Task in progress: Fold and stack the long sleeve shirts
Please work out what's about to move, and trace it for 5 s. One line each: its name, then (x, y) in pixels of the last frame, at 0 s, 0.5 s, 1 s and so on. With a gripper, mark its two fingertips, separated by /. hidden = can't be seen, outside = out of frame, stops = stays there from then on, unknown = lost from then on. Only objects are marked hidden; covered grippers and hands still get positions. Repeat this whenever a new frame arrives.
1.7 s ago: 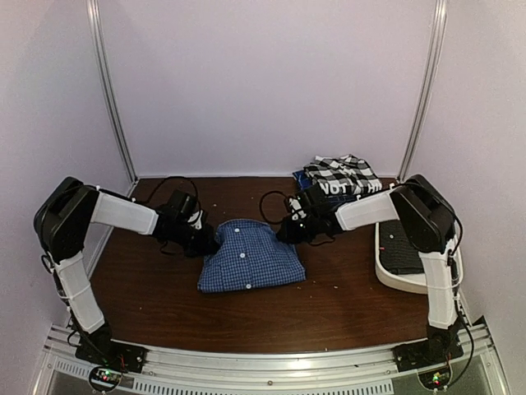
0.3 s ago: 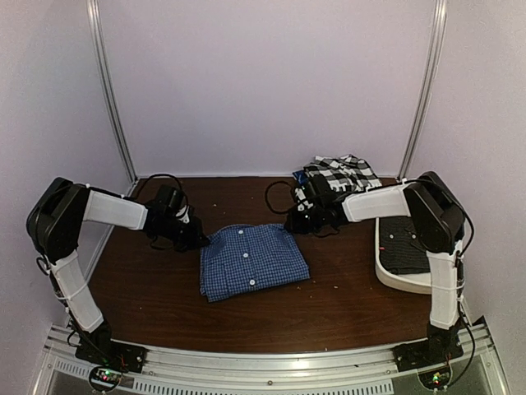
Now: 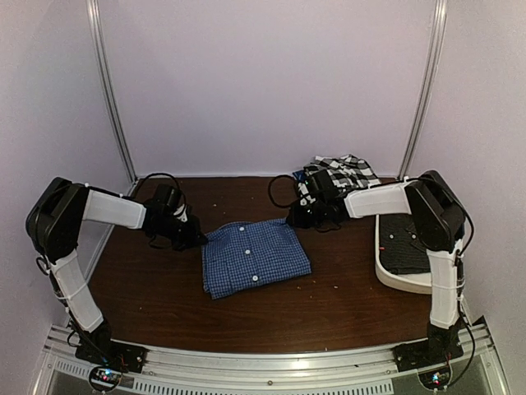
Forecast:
robot's left gripper: (206, 241)/(206, 241) (185, 230)/(199, 222) (229, 223)/(237, 221) (234, 230)/(240, 228) (214, 222)/(220, 220) (198, 222)/(204, 219) (204, 236)/(209, 234) (194, 239)/(202, 235) (184, 272)/(197, 265) (203, 275)/(215, 268) (212, 271)/(218, 267)
robot's right gripper: (288, 220)/(288, 220) (282, 210)/(290, 210) (268, 225)/(272, 225) (274, 222)/(279, 222) (278, 219)/(285, 219) (278, 225)/(288, 225) (283, 260)/(293, 258) (290, 268)/(299, 266) (286, 268)/(303, 265) (283, 266)/(304, 263) (282, 263)/(303, 260)

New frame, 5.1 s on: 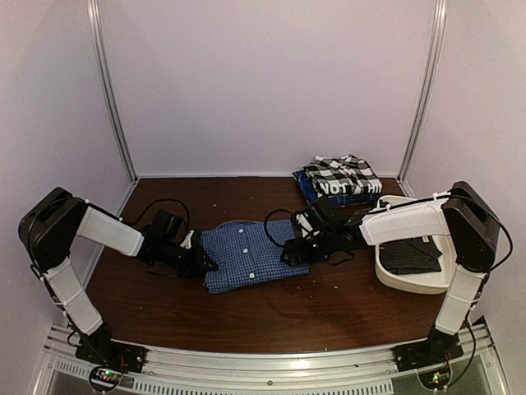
blue checked shirt: (251, 255) (248, 254) (222, 256) (216, 254) (203, 230) (210, 219) (226, 238) (244, 250) (250, 253) stops
robot's left gripper: (214, 271)/(218, 268) (213, 268)/(214, 268) (183, 256)/(184, 255) (179, 247)/(180, 247) (186, 202)/(187, 202) (227, 199)/(227, 198) (242, 209)/(242, 209) (267, 231)/(281, 225) (203, 231)/(217, 225) (210, 229)/(218, 226) (220, 239)/(224, 237)
robot's right gripper: (281, 259)/(302, 257) (278, 252)/(299, 250) (267, 240)/(276, 240) (258, 252)/(262, 251) (232, 255)/(235, 255) (214, 242)/(216, 243) (250, 222)/(253, 225) (283, 198)/(298, 204) (283, 234)/(298, 235) (281, 254)/(294, 253) (289, 272)/(299, 270)

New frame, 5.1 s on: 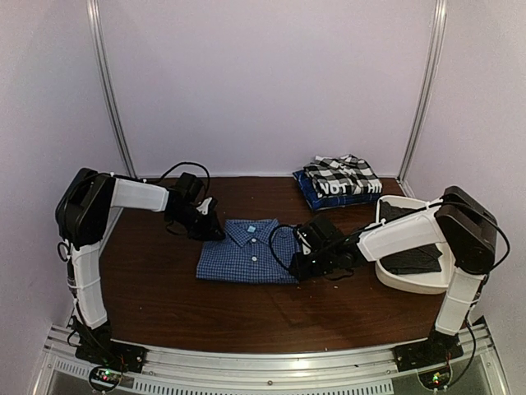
blue checked shirt: (250, 253) (250, 253) (250, 253) (250, 253) (244, 254) (216, 259) (184, 264) (182, 264) stops
robot's left gripper: (220, 239)/(224, 237) (203, 228)/(213, 225) (196, 256)/(208, 254) (203, 270)/(212, 268) (210, 271)/(211, 271) (165, 273)/(166, 272) (138, 278)/(138, 278) (116, 264)/(144, 255) (138, 237)/(166, 228) (165, 219)/(191, 213) (170, 209)/(194, 204)
robot's right gripper: (289, 272)/(299, 271) (291, 269)/(305, 268) (293, 253)/(314, 253) (296, 247)/(315, 247) (295, 247)/(315, 247) (293, 249)/(312, 249) (288, 249)/(306, 249) (288, 249)/(308, 249) (287, 233)/(314, 234) (291, 201)/(322, 201) (308, 194)/(337, 193)

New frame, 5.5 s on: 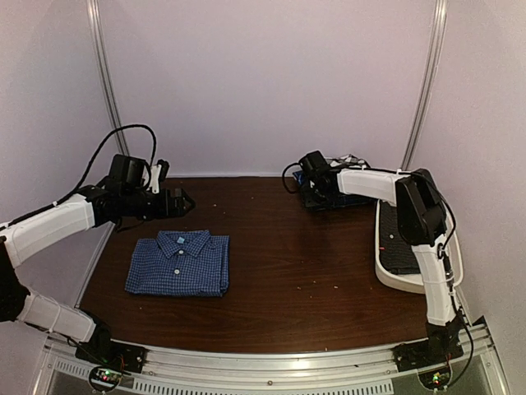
blue checked shirt: (178, 265) (178, 265) (178, 265) (178, 265) (178, 265) (178, 265) (178, 265) (178, 266) (187, 262) (203, 256) (205, 255)
black and white plaid shirt: (343, 176) (343, 176) (343, 176) (323, 187) (302, 197) (288, 205) stops
dark blue plaid shirt: (337, 190) (337, 190) (337, 190) (317, 201) (297, 211) (283, 219) stops
robot's left gripper: (169, 209)/(194, 205) (171, 212)/(196, 209) (172, 213)/(196, 209) (167, 220)/(193, 214) (151, 233)/(178, 224) (129, 248)/(154, 233) (126, 252)/(151, 237) (125, 257)/(149, 241) (131, 260)/(155, 244) (139, 270)/(159, 257) (151, 268)/(165, 259)
robot's right gripper: (310, 201)/(328, 198) (309, 205)/(322, 204) (316, 207)/(317, 207) (294, 218)/(295, 218) (251, 233)/(251, 233) (230, 228)/(248, 229) (216, 246)/(235, 246) (213, 259)/(227, 258) (224, 258)/(224, 258) (239, 235)/(239, 235) (239, 236)/(239, 236)

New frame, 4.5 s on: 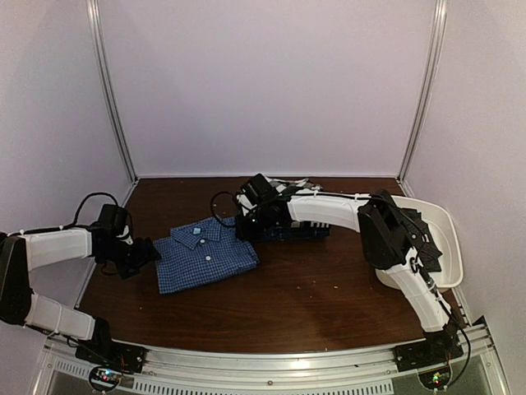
blue checked shirt: (205, 255) (205, 255) (204, 254) (200, 243) (203, 210) (248, 193) (291, 189) (288, 201) stops
robot's left gripper: (140, 270)/(160, 256) (152, 268)/(165, 259) (166, 265)/(167, 264) (160, 241)/(161, 241) (160, 209)/(160, 208) (219, 176)/(219, 176) (257, 178)/(257, 178) (251, 201)/(251, 201) (249, 208)/(250, 207) (230, 199)/(244, 193) (207, 202)/(222, 195)
robot's right gripper: (239, 235)/(239, 235) (239, 236)/(239, 236) (238, 235)/(238, 235) (233, 232)/(233, 232) (228, 196)/(229, 196) (289, 170)/(289, 170) (324, 172)/(324, 172) (323, 191)/(325, 192) (323, 195)/(339, 197) (335, 187)/(352, 189) (291, 225)/(313, 222)

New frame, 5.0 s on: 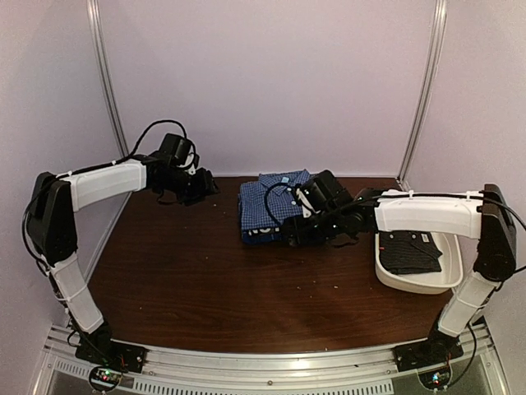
blue checked shirt: (288, 202) (288, 202) (288, 202) (288, 201) (301, 193) (329, 180) (346, 174) (352, 172) stops
black and white plaid shirt: (288, 210) (288, 210) (288, 210) (288, 209) (301, 201) (327, 189) (344, 182) (351, 180) stops
dark blue plaid shirt: (283, 219) (283, 219) (283, 219) (283, 219) (296, 212) (323, 199) (340, 192) (346, 190) stops
robot's left gripper: (205, 198)/(220, 191) (196, 188)/(211, 180) (190, 185)/(205, 177) (188, 187)/(202, 180) (188, 188)/(202, 180) (188, 189)/(202, 181) (188, 190)/(203, 182) (189, 191)/(203, 183) (188, 195)/(204, 187) (200, 190)/(221, 183) (201, 182)/(228, 180)
robot's right gripper: (282, 235)/(305, 232) (262, 252)/(292, 250) (224, 258)/(254, 253) (204, 250)/(232, 244) (221, 227)/(248, 227) (255, 205)/(279, 209) (287, 194)/(310, 201) (295, 193)/(317, 200) (286, 191)/(310, 195) (288, 178)/(315, 180) (306, 184)/(334, 185)

